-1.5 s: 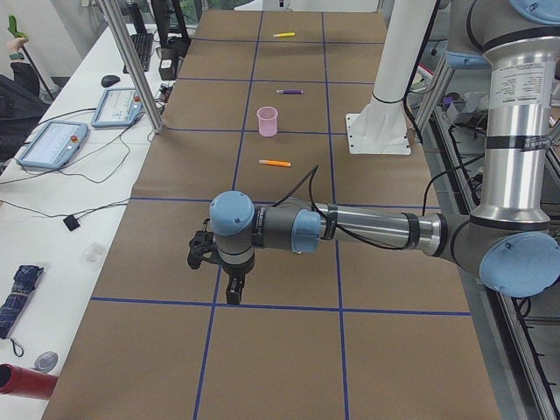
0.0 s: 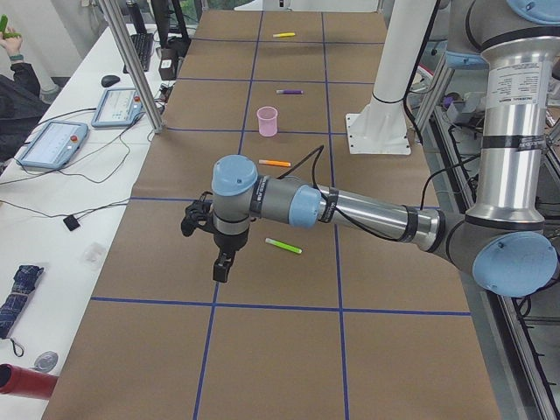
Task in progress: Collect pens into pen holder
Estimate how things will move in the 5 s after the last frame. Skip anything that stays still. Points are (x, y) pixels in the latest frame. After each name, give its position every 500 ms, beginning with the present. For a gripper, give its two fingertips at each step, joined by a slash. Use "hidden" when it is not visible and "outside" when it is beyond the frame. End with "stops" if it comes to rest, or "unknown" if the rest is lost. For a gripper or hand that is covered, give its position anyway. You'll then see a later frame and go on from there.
robot's left gripper: (224, 259)/(237, 233) (238, 227)/(248, 204) (256, 238)/(264, 216) (269, 240)/(275, 219) (268, 251)/(274, 230) (271, 249)/(278, 230) (272, 250)/(278, 234) (273, 249)/(278, 236) (273, 249)/(278, 237) stops

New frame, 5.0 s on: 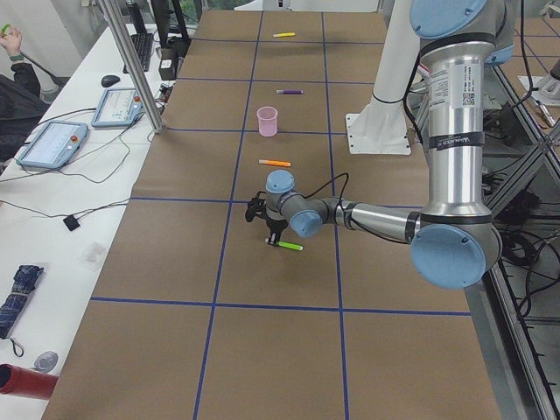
green pen: (284, 244) (280, 228) (275, 211) (264, 187) (248, 157) (232, 127) (226, 115) stops
green-handled reacher tool: (28, 54) (26, 52) (24, 50) (22, 50) (21, 52) (20, 54) (16, 53) (11, 52) (9, 51) (19, 54) (24, 56)
robot's left gripper: (275, 246)/(277, 241) (275, 235)/(276, 231) (264, 204)/(266, 200) (241, 163)/(243, 159) (222, 125)/(223, 121) (216, 113)/(218, 110) stops
robot's right gripper: (281, 9)/(281, 2) (280, 9)/(281, 2) (276, 7)/(276, 0) (278, 12)/(278, 5) (278, 20)/(278, 14) (277, 30)/(276, 24) (278, 35)/(277, 29) (279, 37)/(277, 31) (278, 39)/(276, 33) stops

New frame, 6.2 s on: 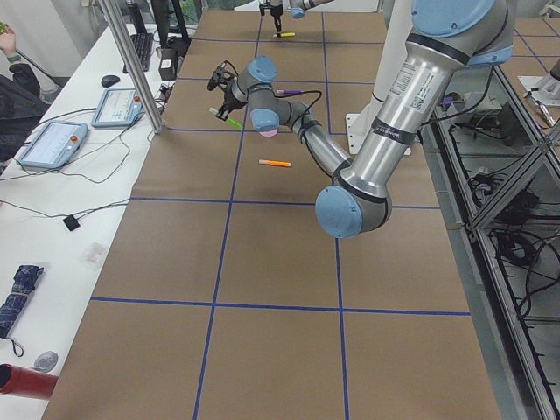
green pen: (226, 119) (226, 115) (227, 112) (235, 107) (247, 100) (253, 101) (257, 107) (260, 112) (262, 115) (265, 118) hidden
yellow pen: (283, 35) (282, 34) (281, 34) (275, 31) (266, 26) (260, 23) (256, 20) (252, 17) (247, 14) (242, 11) (238, 19)
robot's left gripper: (218, 118)/(220, 114) (218, 118)/(220, 114) (218, 116)/(220, 113) (226, 101)/(227, 98) (243, 96)/(244, 93) (251, 98)/(253, 95) (256, 100)/(257, 97) (255, 107)/(257, 104) (255, 107)/(264, 93) (252, 96)/(262, 79) (236, 105)/(245, 88)
robot's right gripper: (279, 39)/(279, 37) (280, 39)/(279, 37) (279, 38)/(279, 37) (270, 35)/(269, 34) (258, 28)/(258, 27) (252, 23)/(252, 22) (249, 20)/(248, 19) (246, 18)/(246, 17) (244, 16)/(243, 15) (238, 11)/(237, 10) (230, 14)/(229, 13)

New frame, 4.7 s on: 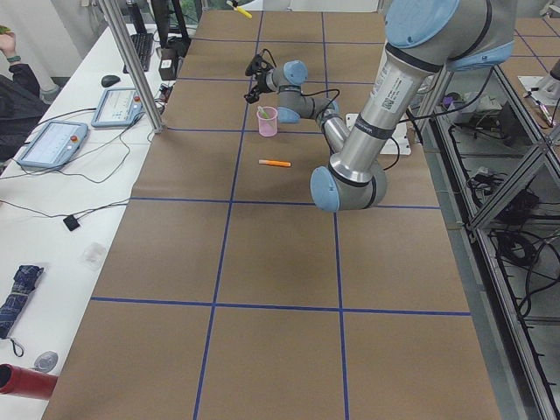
yellow pen: (240, 10) (236, 27) (244, 53) (251, 67) (258, 80) (261, 87) (261, 91) stops
robot's left gripper: (244, 98)/(254, 81) (231, 112)/(239, 94) (231, 134)/(239, 117) (242, 155)/(247, 138) (251, 164)/(255, 148) (260, 167)/(264, 152) (266, 166)/(269, 153) (266, 167)/(269, 154) (269, 168)/(271, 157) stops
robot's right gripper: (233, 9)/(232, 8) (229, 24)/(228, 24) (240, 52)/(238, 52) (251, 69)/(250, 68) (256, 79)/(254, 78) (257, 84)/(255, 83) (258, 87)/(256, 86) stops

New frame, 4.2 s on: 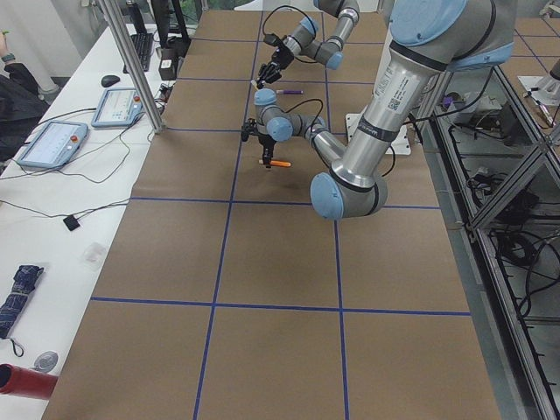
yellow pen: (261, 94) (261, 94) (261, 94) hidden hidden hidden hidden hidden hidden (267, 118) (267, 118)
orange pen: (275, 163) (276, 163) (277, 163) (274, 157) (267, 148) (263, 143) (260, 142) (250, 130) (239, 115) (229, 100) (231, 98)
robot's left gripper: (269, 168)/(271, 158) (270, 169)/(272, 160) (272, 167)/(274, 161) (276, 162)/(276, 159) (266, 150)/(267, 147) (260, 146)/(260, 143) (257, 145)/(258, 142) (251, 138)/(251, 135) (238, 117)/(239, 114) (227, 104)/(228, 101) (228, 101)/(230, 98)
robot's right gripper: (257, 89)/(255, 88) (257, 89)/(255, 88) (257, 89)/(255, 88) (257, 89)/(255, 88) (256, 90)/(255, 88) (257, 99)/(255, 97) (261, 104)/(259, 102) (266, 103)/(257, 95) (257, 85)/(253, 76) (259, 79)/(259, 70) (267, 91)/(267, 81)

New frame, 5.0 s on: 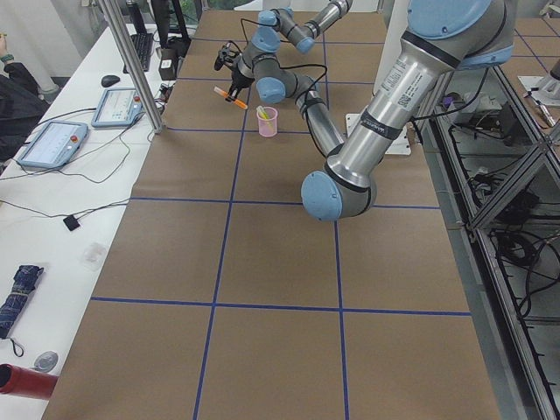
orange pen: (231, 98) (233, 98) (235, 99) (236, 99) (236, 98) (236, 98) (242, 91) (248, 88) (250, 95) (253, 101) (258, 107)
robot's left gripper: (228, 101)/(230, 98) (232, 100)/(233, 97) (233, 102)/(235, 98) (233, 102)/(235, 99) (233, 102)/(234, 99) (233, 102)/(235, 99) (236, 94)/(238, 91) (248, 87)/(250, 84) (247, 95)/(249, 92) (250, 102)/(252, 99) (256, 107)/(258, 104)
robot's right gripper: (267, 91)/(267, 81) (276, 94)/(276, 84) (281, 96)/(282, 87) (283, 96)/(283, 90) (285, 96)/(285, 92) (285, 95)/(285, 93) (283, 92)/(283, 90) (273, 84)/(273, 82) stops

